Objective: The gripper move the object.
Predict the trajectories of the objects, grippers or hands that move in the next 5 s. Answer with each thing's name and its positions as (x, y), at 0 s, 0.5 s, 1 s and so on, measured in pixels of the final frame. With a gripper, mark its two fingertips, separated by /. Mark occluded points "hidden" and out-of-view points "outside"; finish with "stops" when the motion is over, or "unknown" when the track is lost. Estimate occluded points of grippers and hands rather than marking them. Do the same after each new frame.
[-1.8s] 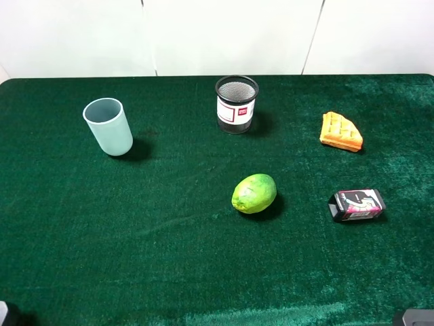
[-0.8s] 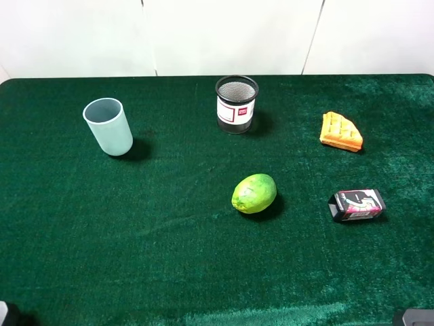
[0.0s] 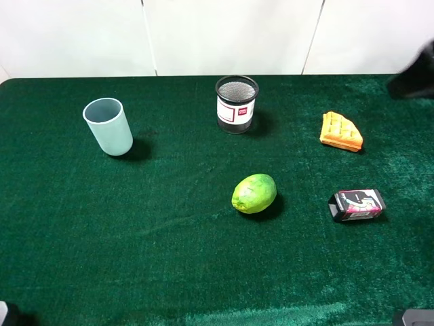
yellow-orange waffle wedge: (340, 132) (340, 132) (340, 132) (340, 132) (340, 132) (341, 132) (343, 132) (344, 132) (348, 124) (338, 120) (315, 120)
black robot gripper: (391, 96)/(389, 87) (369, 76)/(370, 72) (371, 81)/(374, 78) (348, 98)/(371, 91) (326, 117)/(364, 106) (318, 132)/(354, 120) (322, 137)/(350, 126) (324, 137)/(349, 126) (326, 128)/(352, 119) (315, 125)/(341, 115) (291, 126)/(316, 115)

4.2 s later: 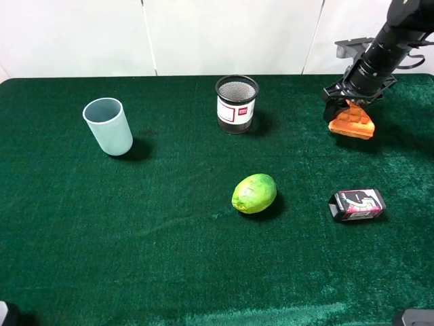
yellow-orange waffle wedge: (350, 120) (327, 120) (302, 121) (267, 131) (233, 141) (194, 151) (174, 170) (175, 183) (174, 186) (173, 189) (173, 190)
black robot gripper: (328, 124)/(354, 115) (304, 125)/(329, 115) (278, 129)/(303, 116) (244, 142)/(266, 126) (210, 155)/(230, 135) (170, 167)/(190, 144) (155, 186)/(173, 163) (157, 200)/(175, 177) (156, 204)/(177, 177) (154, 209)/(178, 177) (149, 201)/(176, 166)

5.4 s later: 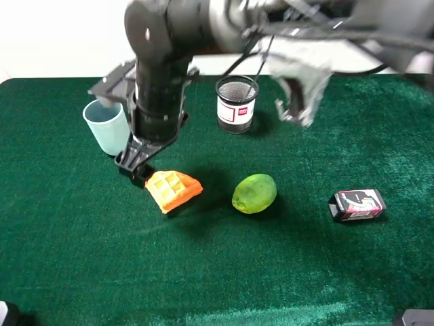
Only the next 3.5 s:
black robot gripper: (142, 188)/(172, 151) (182, 178)/(205, 140) (256, 190)/(275, 145) (324, 238)/(353, 174) (379, 273)/(409, 198) (409, 314)/(423, 230) outside outside

